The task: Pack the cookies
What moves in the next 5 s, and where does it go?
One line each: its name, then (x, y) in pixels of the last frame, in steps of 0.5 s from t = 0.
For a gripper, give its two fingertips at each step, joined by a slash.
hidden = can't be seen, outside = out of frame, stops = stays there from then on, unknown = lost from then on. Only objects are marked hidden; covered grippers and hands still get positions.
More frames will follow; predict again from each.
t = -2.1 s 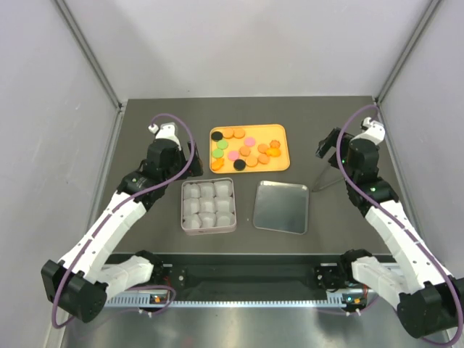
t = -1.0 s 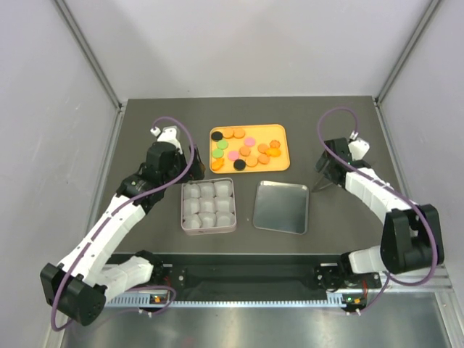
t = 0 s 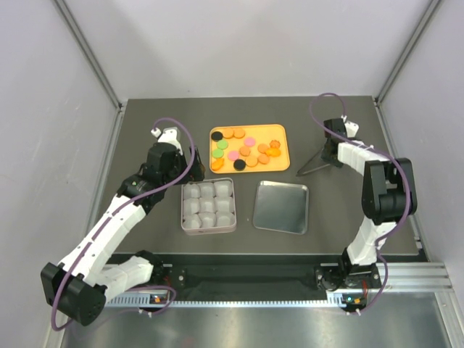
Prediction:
metal tongs: (318, 162) (316, 156) (316, 156) (316, 155) (316, 155) (317, 156) (318, 159) (318, 159) (318, 159) (319, 153) (321, 144)
robot's right gripper: (329, 161)/(336, 164) (329, 152)/(336, 154) (315, 156)/(336, 166) (308, 144)/(327, 158) (312, 147)/(327, 154) (314, 153)/(329, 154) (309, 153)/(331, 156) (308, 156)/(330, 162) (309, 156)/(329, 159) (313, 158)/(324, 160) (317, 149)/(325, 151)

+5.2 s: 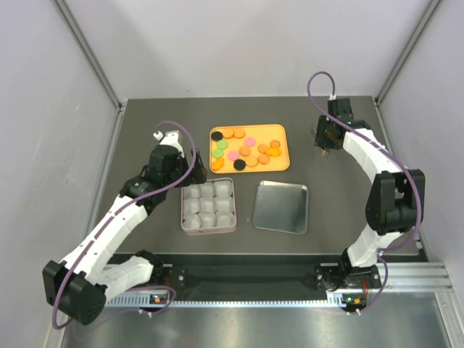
metal tongs: (321, 141) (309, 142) (294, 144) (288, 155) (282, 167) (278, 172) (277, 172) (272, 166) (258, 161) (229, 179) (210, 198)
round orange cookie: (263, 159) (263, 159) (263, 159) (263, 159) (263, 159) (263, 159) (264, 158) (258, 152) (242, 149) (211, 168) (192, 189)
robot's left gripper: (181, 175)/(206, 172) (180, 172)/(205, 168) (179, 170)/(204, 167) (179, 169)/(204, 166) (177, 168)/(203, 165) (177, 168)/(202, 165) (177, 169)/(202, 167) (176, 169)/(202, 167) (171, 164)/(197, 160) (159, 142)/(187, 135) (158, 146)/(185, 139)
robot's right gripper: (316, 144)/(325, 146) (312, 141)/(322, 142) (292, 150)/(304, 149) (281, 163)/(293, 161) (278, 175)/(288, 173) (276, 178)/(286, 176) (276, 178)/(284, 177) (276, 171)/(283, 170) (259, 168)/(266, 165) (218, 197)/(224, 193) (213, 203)/(219, 198)

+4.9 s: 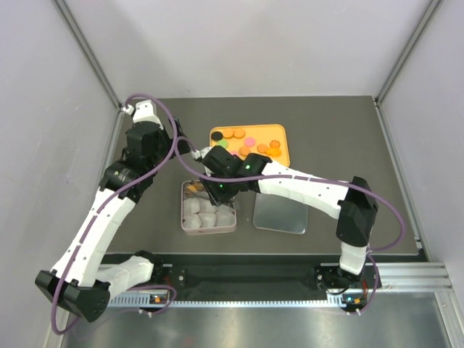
metal tongs: (210, 198) (210, 198) (211, 194) (255, 170) (264, 166) (264, 167) (264, 169) (264, 170) (262, 172) (264, 171) (261, 162)
round orange cookie: hidden hidden hidden (251, 161) (251, 161) (251, 161) (251, 160) (251, 160) (251, 159) (252, 157) (249, 150)
robot's left gripper: (158, 145)/(185, 137) (156, 155)/(182, 147) (154, 173)/(177, 162) (167, 195)/(186, 182) (177, 202)/(194, 188) (181, 203)/(197, 189) (183, 203)/(200, 189) stops
robot's right gripper: (213, 202)/(219, 198) (211, 205)/(221, 198) (215, 198)/(225, 191) (257, 174)/(268, 171) (265, 171)/(275, 168) (265, 172)/(275, 169) (263, 174)/(273, 171) (263, 174)/(274, 171) (262, 177)/(272, 174) (266, 175)/(274, 173) (264, 167)/(271, 165)

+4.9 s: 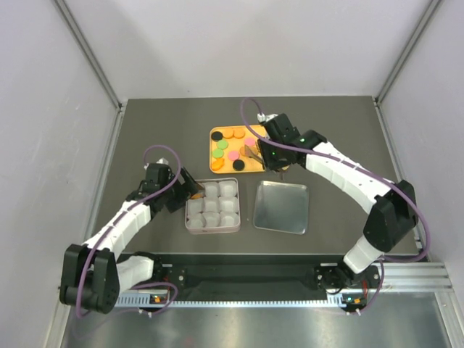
metal tongs: (263, 160) (244, 175) (231, 189) (228, 195) (228, 195) (228, 196) (236, 184) (258, 158) (261, 159) (257, 159) (256, 159)
round orange cookie: (252, 149) (228, 163) (214, 177) (212, 185) (212, 186) (212, 188) stops
robot's left gripper: (186, 202)/(203, 189) (179, 191)/(195, 177) (166, 188)/(182, 172) (167, 188)/(182, 172) (167, 188)/(183, 172) stops
robot's right gripper: (265, 167)/(273, 164) (243, 185)/(250, 181) (232, 197)/(238, 192) (231, 199)/(237, 195) (230, 200)/(237, 195) (229, 201)/(238, 195) (233, 191)/(243, 185) (260, 162)/(270, 159) (262, 165)/(271, 163) (258, 165)/(267, 162) (256, 166)/(265, 163)

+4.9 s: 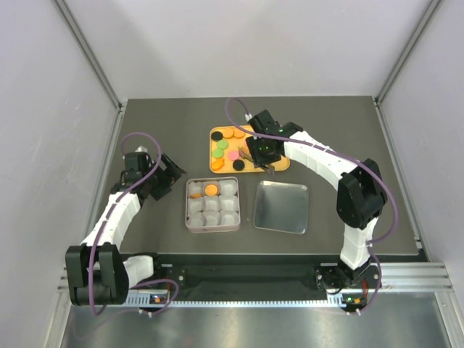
metal tongs: (256, 159) (256, 159) (257, 154) (252, 171) (247, 189) (246, 196) (244, 198) (246, 182) (262, 151) stops
round orange cookie: (244, 151) (245, 150) (246, 144) (237, 161) (228, 178) (229, 186) (228, 190) stops
robot's right gripper: (256, 166)/(266, 163) (257, 165)/(264, 163) (259, 159)/(266, 157) (257, 161)/(264, 159) (249, 194)/(255, 191) (248, 201)/(255, 197) (244, 203)/(254, 197) (245, 191)/(255, 185) (261, 155)/(271, 152) stops

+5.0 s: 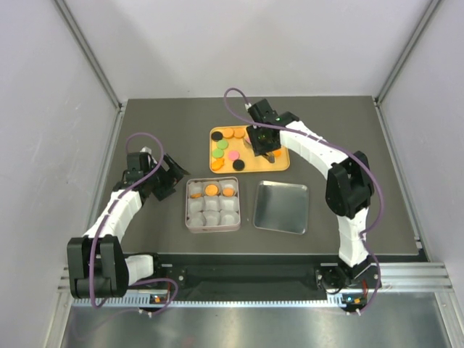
metal tongs: (260, 149) (259, 148) (258, 145) (248, 158) (224, 198) (219, 210) (216, 210) (215, 208) (222, 191) (256, 161) (252, 165)
round pink cookie: (249, 141) (249, 139) (247, 136) (233, 145) (204, 188) (200, 203) (198, 204) (197, 206) stops
robot's left gripper: (175, 189)/(189, 174) (175, 189)/(190, 174) (175, 189)/(189, 174) (173, 182)/(187, 167) (169, 181)/(183, 165) stops
robot's right gripper: (258, 154)/(268, 151) (259, 154)/(266, 152) (260, 148)/(267, 145) (249, 162)/(256, 159) (227, 203)/(233, 198) (221, 215)/(227, 209) (219, 215)/(225, 209) (217, 216)/(226, 207) (229, 187)/(240, 180) (260, 163)/(271, 159) (252, 171)/(262, 167)

